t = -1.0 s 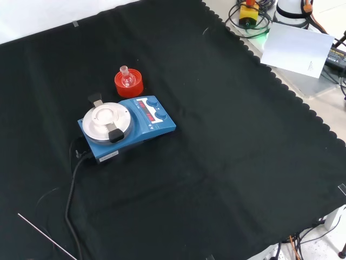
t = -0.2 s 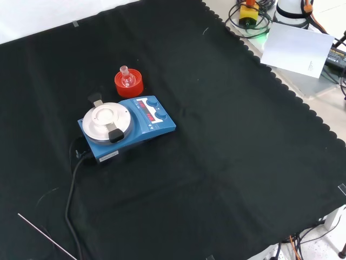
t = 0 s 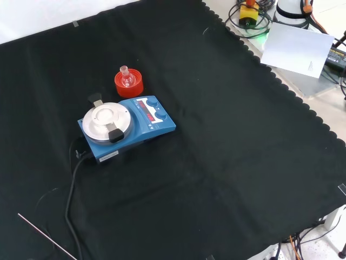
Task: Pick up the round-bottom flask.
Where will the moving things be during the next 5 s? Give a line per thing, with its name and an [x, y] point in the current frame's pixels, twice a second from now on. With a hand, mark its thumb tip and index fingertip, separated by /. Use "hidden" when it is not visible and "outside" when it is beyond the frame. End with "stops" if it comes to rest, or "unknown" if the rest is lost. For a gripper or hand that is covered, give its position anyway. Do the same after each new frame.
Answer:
white robot hand: outside outside [138, 10]/[108, 3] [136, 31]/[105, 23] [135, 51]/[103, 44] [127, 60]/[101, 51] [128, 63]/[101, 54] [130, 66]/[104, 57] [132, 69]/[108, 61] [133, 72]/[111, 65] [135, 75]/[114, 69]

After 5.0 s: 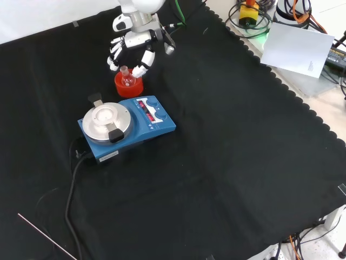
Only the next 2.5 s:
white robot hand: [135, 75]/[114, 69] [135, 76]/[118, 70] [134, 75]/[118, 70] [133, 75]/[120, 70] [131, 75]/[121, 70] [130, 72]/[119, 66]

